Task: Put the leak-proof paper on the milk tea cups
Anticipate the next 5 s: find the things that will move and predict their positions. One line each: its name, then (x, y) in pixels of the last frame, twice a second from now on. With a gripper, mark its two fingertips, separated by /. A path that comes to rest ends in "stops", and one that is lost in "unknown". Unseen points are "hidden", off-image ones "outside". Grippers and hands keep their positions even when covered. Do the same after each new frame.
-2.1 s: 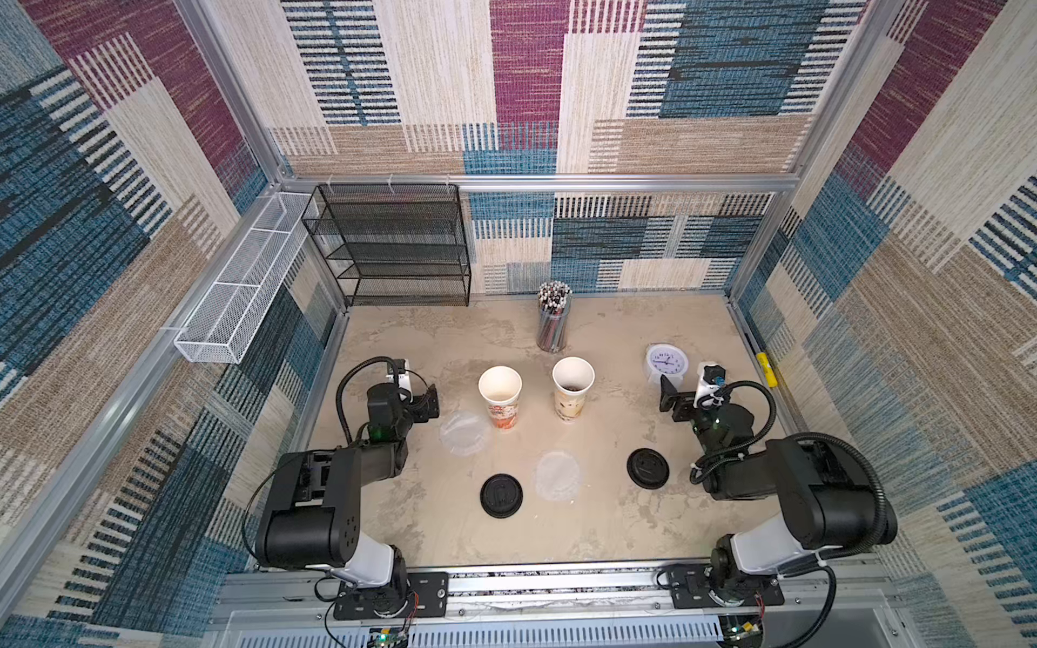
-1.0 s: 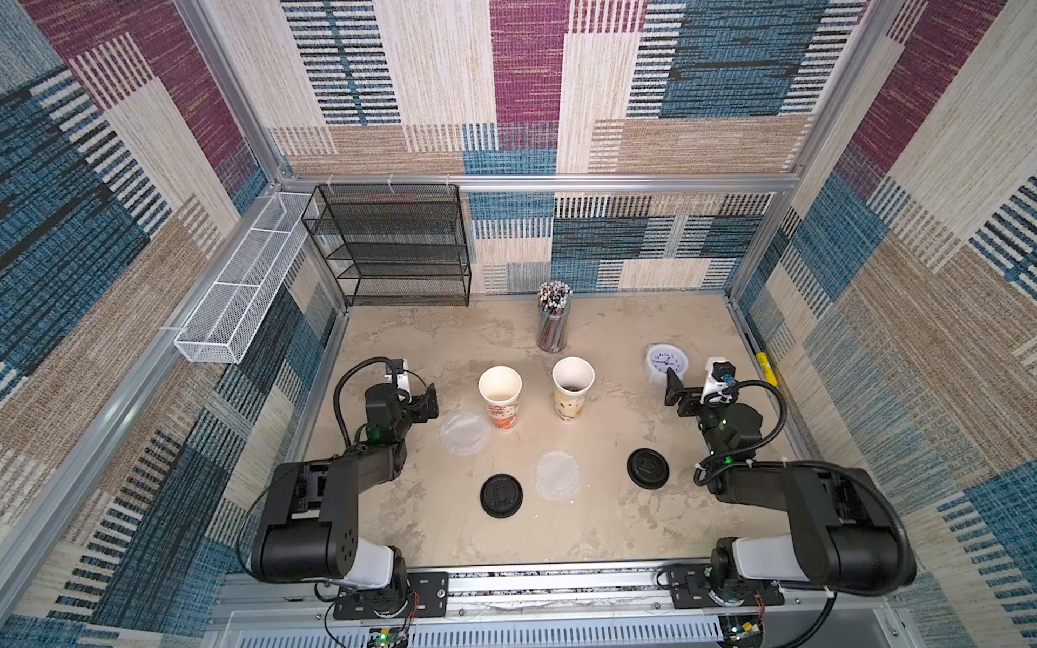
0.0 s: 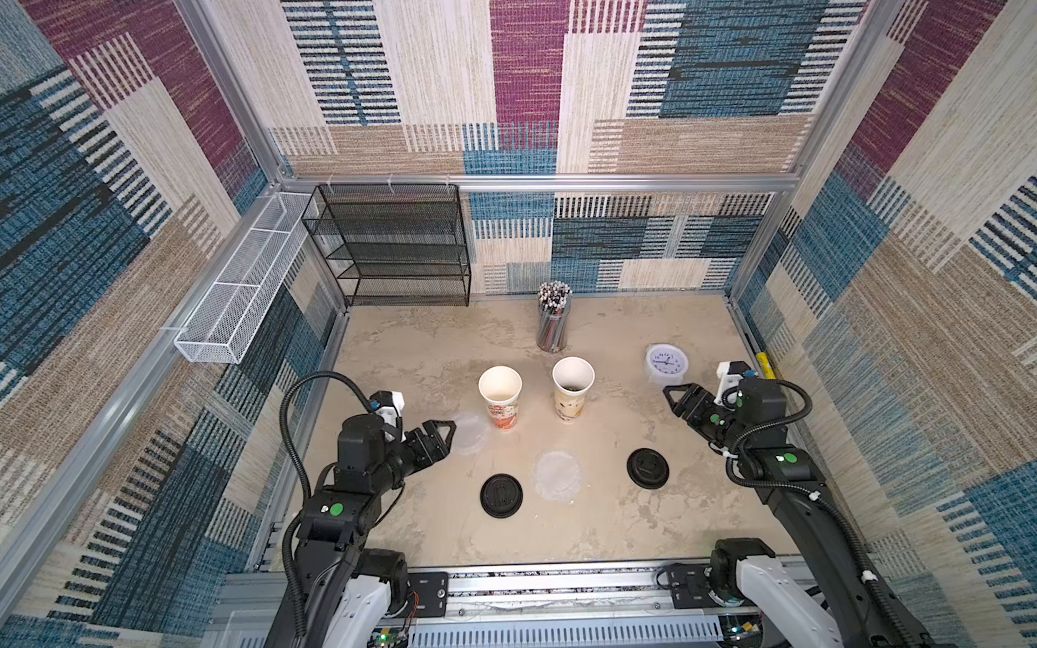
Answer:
robot's left gripper: (427, 437)/(454, 424) (499, 468)/(528, 468) (532, 456)/(560, 456) (536, 465)/(562, 466) (551, 475)/(573, 474) stops
robot's right gripper: (665, 389)/(683, 404) (613, 444)/(627, 456) (592, 472)/(606, 484) (587, 481)/(600, 491) (581, 477)/(593, 487) (577, 466)/(591, 478) (579, 462)/(592, 474) (585, 459)/(595, 467) (588, 467)/(594, 471) stops

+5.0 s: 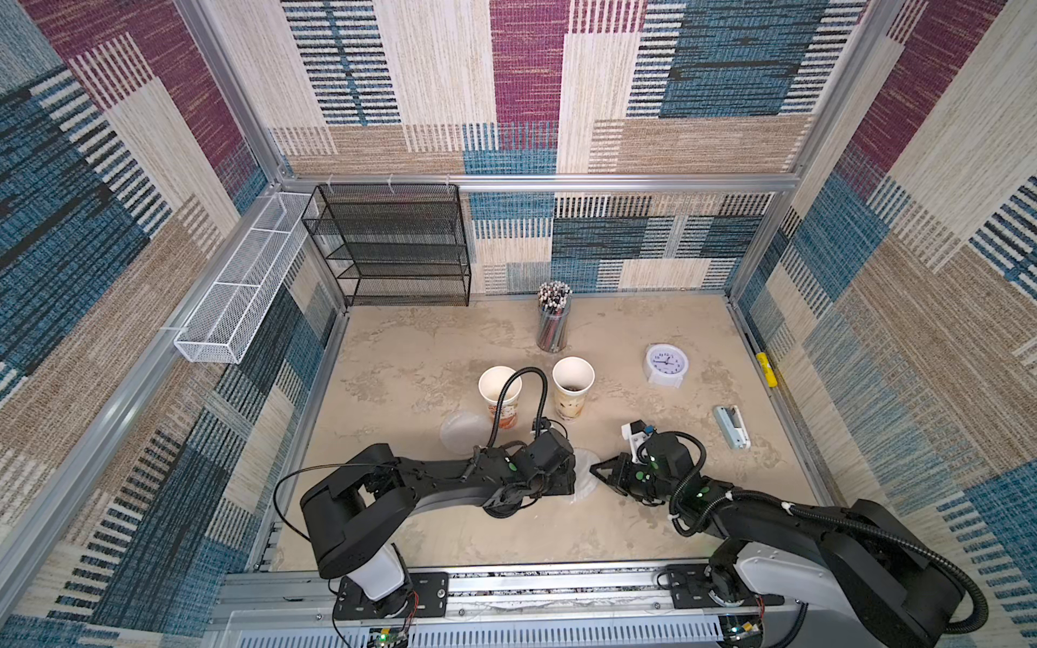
translucent round leak-proof paper: (578, 476) (601, 449) (590, 380) (576, 366) (573, 369) stops
robot's left gripper: (550, 477)/(576, 476) (545, 434)/(577, 438) (509, 363)/(542, 358) (528, 353)/(558, 347) (538, 358)/(566, 354) (539, 363)/(567, 358) (539, 363)/(567, 358) (535, 358)/(564, 353) (529, 357)/(558, 352) stops
robot's right gripper: (591, 470)/(592, 470) (614, 446)/(614, 446) (617, 365)/(618, 365) (587, 358)/(587, 358) (590, 366)/(591, 367) (591, 367)/(596, 369) (594, 367)/(603, 370) (628, 409)/(655, 420) (632, 457)/(667, 472) stops

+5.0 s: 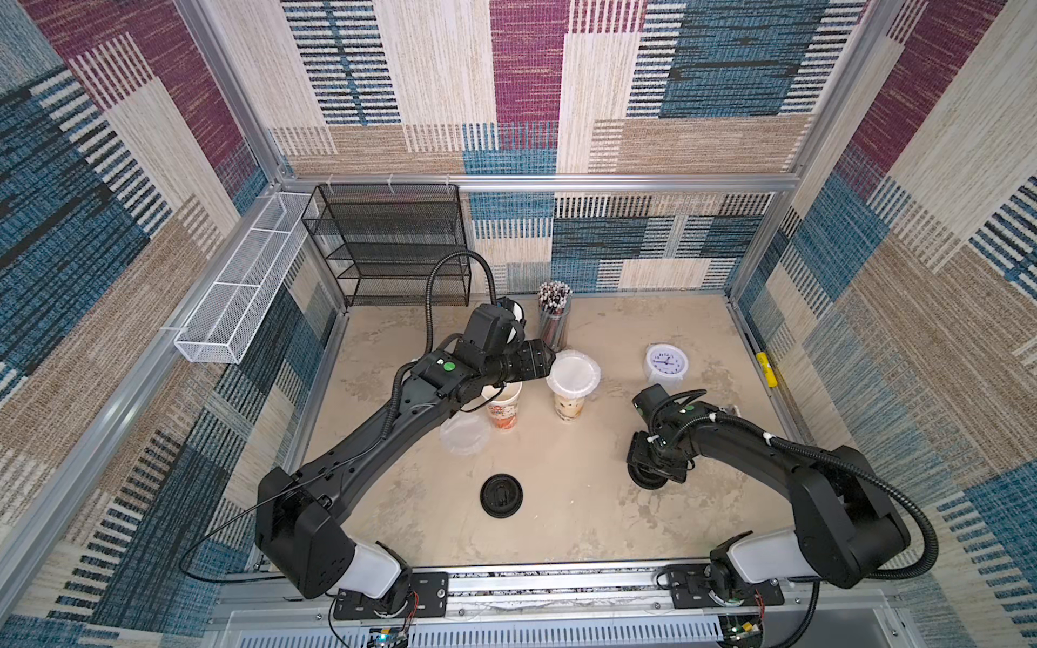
black cup lid: (648, 468) (656, 424) (604, 368) (576, 365) (574, 373) stops
robot's left gripper: (525, 359)/(554, 354) (516, 357)/(544, 351) (510, 360)/(539, 352) stops
robot's right gripper: (634, 462)/(664, 474) (642, 415)/(673, 428) (589, 363)/(622, 365) (559, 364)/(590, 361) (559, 371)/(589, 368) (557, 373)/(587, 369) (555, 374)/(586, 369) (556, 365)/(586, 361) (559, 374)/(590, 370) stops

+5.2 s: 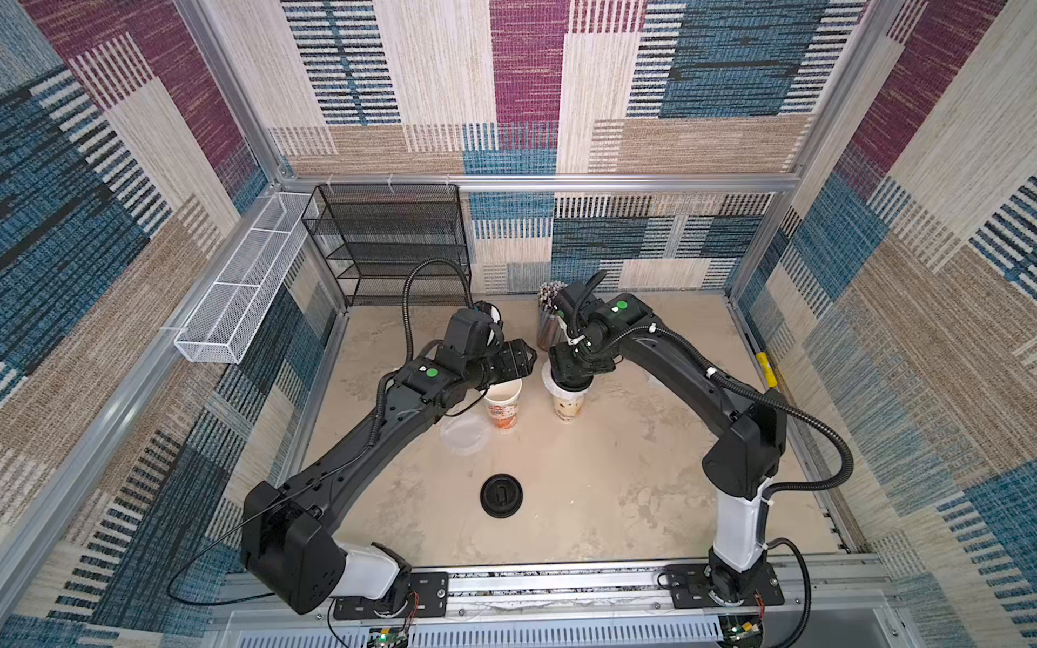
robot's left gripper: (508, 361)/(535, 353) (508, 361)/(535, 353) (508, 361)/(535, 353) (507, 361)/(535, 353) (508, 361)/(535, 353) (508, 360)/(535, 352) (510, 358)/(537, 349) (524, 351)/(550, 343) (543, 353)/(564, 349) (554, 359)/(573, 354) (557, 363)/(575, 358)

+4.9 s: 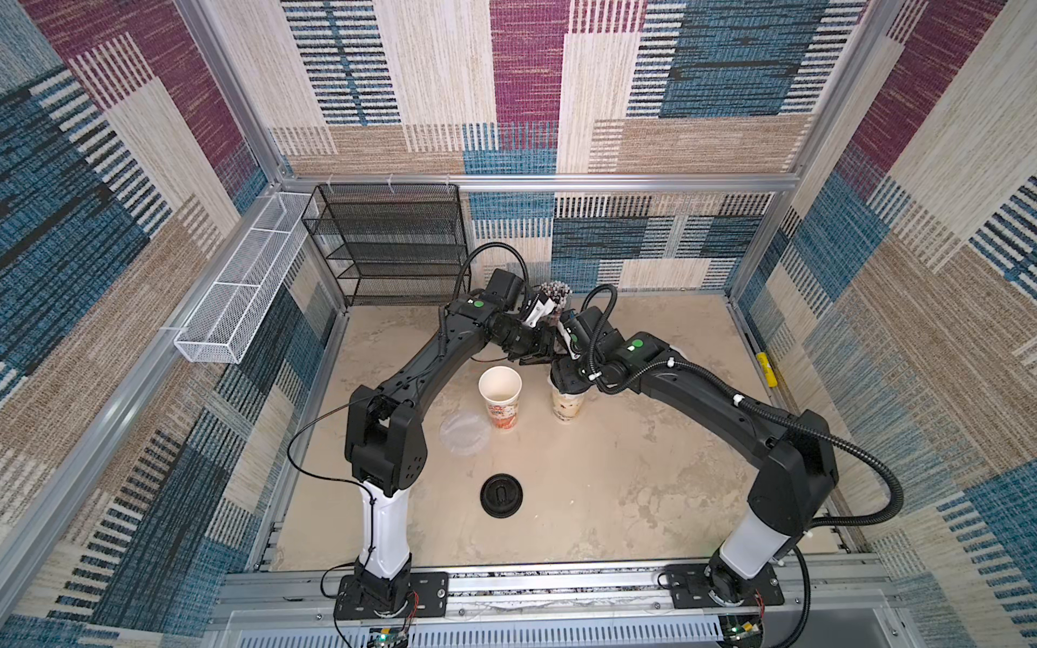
robot's right gripper: (555, 383)/(584, 374) (554, 383)/(583, 373) (554, 383)/(583, 373) (555, 383)/(586, 372) (557, 377)/(593, 365) (594, 382)/(616, 384) (586, 395)/(603, 400) (578, 396)/(594, 402) (573, 394)/(588, 399) (572, 396)/(588, 401) (582, 364)/(605, 372)

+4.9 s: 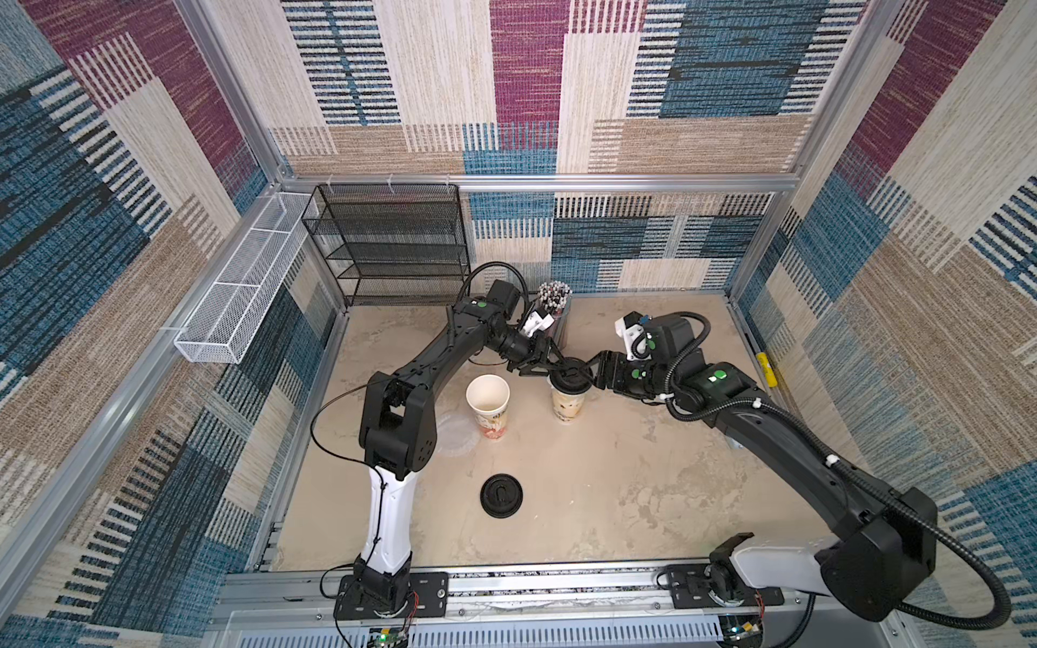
translucent round leak-proof paper: (454, 433) (454, 433) (454, 433) (454, 433) (454, 433) (454, 433) (456, 437) (465, 451) (461, 468) (452, 478) (439, 458)
robot's left gripper: (554, 377)/(568, 372) (546, 374)/(568, 366) (543, 363)/(573, 352) (472, 327)/(511, 318) (417, 425)/(442, 408) (422, 415)/(441, 403) (433, 427)/(445, 419) (445, 457)/(446, 457) (442, 481)/(443, 480) (434, 492)/(435, 491) (411, 449)/(411, 449)
robot's right gripper: (579, 370)/(601, 378) (582, 367)/(608, 377) (583, 368)/(611, 379) (601, 374)/(628, 383) (612, 391)/(638, 399) (613, 399)/(639, 407) (611, 403)/(636, 411) (608, 406)/(634, 413) stops

